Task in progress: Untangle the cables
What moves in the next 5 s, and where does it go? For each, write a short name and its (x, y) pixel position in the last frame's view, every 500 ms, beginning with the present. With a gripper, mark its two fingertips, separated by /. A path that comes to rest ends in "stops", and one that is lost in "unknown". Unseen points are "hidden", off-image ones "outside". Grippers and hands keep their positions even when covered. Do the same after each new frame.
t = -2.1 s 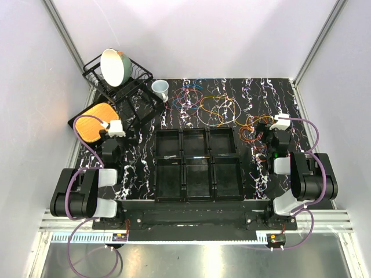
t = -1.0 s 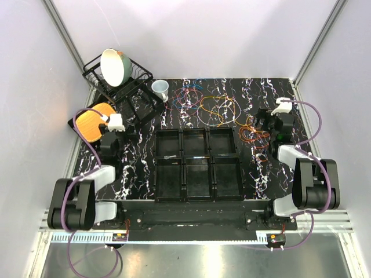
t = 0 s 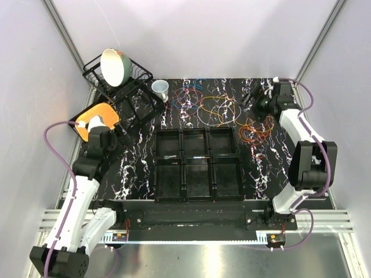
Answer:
brown cable: (259, 135) (259, 125) (259, 119) (257, 118) (256, 117) (247, 108) (236, 96) (235, 94) (243, 82) (235, 68) (205, 58)
robot's left gripper: (114, 149)/(131, 138) (128, 151)/(147, 147) (203, 138)/(216, 141) (246, 124)/(256, 128) (252, 118)/(261, 122) (249, 116)/(249, 116) (195, 86)/(195, 86) (197, 93)/(197, 93) (236, 93)/(236, 93) (224, 55)/(224, 55) (197, 31)/(197, 31)
robot's right gripper: (236, 105)/(247, 115) (240, 83)/(242, 98) (243, 75)/(244, 90) (242, 78)/(243, 93) (241, 80)/(242, 94) (242, 81)/(242, 96) (264, 77)/(261, 94) (272, 75)/(266, 92) (255, 68)/(246, 79) (231, 100)/(227, 113) (221, 122)/(221, 134)

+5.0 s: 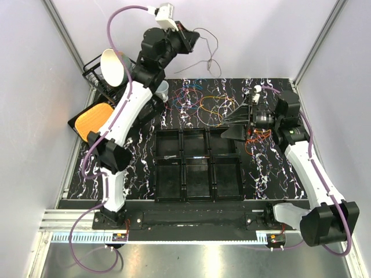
brown cable: (206, 56) (190, 70) (172, 100) (166, 114) (172, 109) (169, 131) (169, 137) (167, 139) (168, 143) (166, 143) (165, 144)
robot's left gripper: (197, 32)/(197, 32) (179, 36)/(179, 36) (156, 75)/(156, 75) (156, 96)/(156, 96) (150, 79)/(150, 79) (151, 103)/(151, 103) (149, 116)/(149, 116) (146, 122)/(146, 122) (165, 143)/(165, 143) (158, 148)/(165, 147) (148, 125)/(169, 123)
robot's right gripper: (222, 122)/(221, 134) (234, 101)/(248, 112) (242, 106)/(259, 117) (239, 110)/(255, 120) (238, 111)/(254, 121) (238, 114)/(253, 124) (236, 116)/(251, 125) (235, 117)/(251, 127) (235, 119)/(251, 129) (234, 122)/(250, 130) (232, 118)/(248, 126)

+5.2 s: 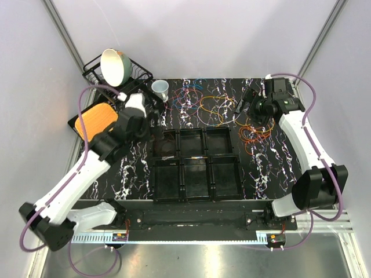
white cable: (220, 112) (220, 112) (220, 112) (220, 111) (230, 87) (252, 42) (231, 81) (216, 82) (217, 99) (207, 113) (198, 127)
yellow cable: (233, 114) (233, 114) (233, 114) (233, 114) (230, 112) (226, 109) stops
robot's left gripper: (140, 130)/(162, 129) (125, 153)/(146, 152) (125, 155)/(146, 155) (124, 154)/(145, 154) (124, 154)/(145, 154) (124, 154)/(145, 154) (126, 156)/(147, 155) stops
robot's right gripper: (233, 113)/(249, 121) (233, 108)/(249, 114) (234, 112)/(247, 116) (236, 107)/(245, 111) (243, 85)/(243, 85) (261, 36)/(261, 36) (243, 63)/(243, 63) (238, 62)/(238, 62) (230, 83)/(230, 83) (216, 102)/(216, 102) (210, 112)/(210, 112)

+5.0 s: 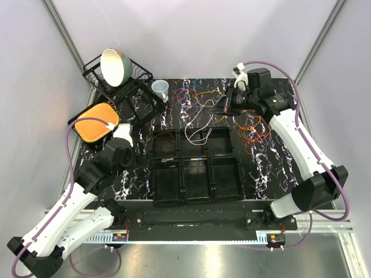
white cable: (199, 126) (194, 136) (195, 141) (192, 144) stops
orange cable: (253, 132) (253, 132) (253, 132) (253, 132) (253, 132) (253, 132) (253, 132) (253, 132) (253, 132) (252, 121) (253, 84)
robot's right gripper: (211, 112)/(211, 112) (207, 126)/(207, 126) (210, 132)/(210, 132) (198, 145)/(198, 145) (195, 140)/(200, 139) (207, 126)/(220, 124) (242, 113)/(255, 116) (268, 129)/(278, 137) (264, 131)/(271, 138) (264, 126)/(264, 126) (294, 29)/(294, 29)

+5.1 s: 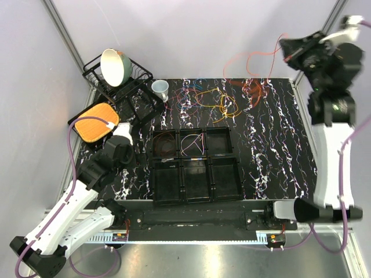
orange cable: (253, 75) (242, 96) (235, 85) (224, 101) (222, 112) (221, 106) (217, 100) (216, 110) (219, 122) (219, 131) (219, 137)
robot's right gripper: (281, 41)/(281, 41) (262, 55)/(262, 55) (256, 25)/(256, 25) (237, 47)/(237, 47) (235, 57)/(235, 57) (229, 48)/(229, 48) (221, 40)/(221, 40) (216, 55)/(216, 55) (232, 88)/(232, 88) (236, 112)/(236, 112) (228, 119)/(228, 119)

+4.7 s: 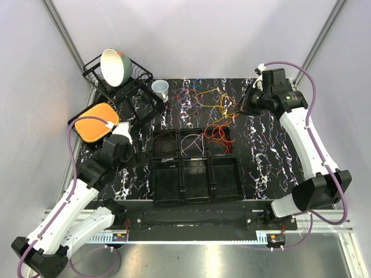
orange cable: (220, 134) (218, 139) stops
yellow cable: (220, 105) (220, 105) (220, 105) (220, 105) (220, 105) (220, 105) (220, 105) (220, 105) (220, 105) (219, 104) (215, 97)
robot's right gripper: (234, 111)/(234, 111) (226, 121)/(226, 121) (223, 123)/(223, 123) (219, 125)/(219, 125) (216, 139)/(216, 139) (211, 132)/(218, 133) (215, 115)/(224, 116) (225, 98)/(231, 100) (220, 104)/(226, 105) (221, 108)/(223, 109) (222, 63)/(222, 63)

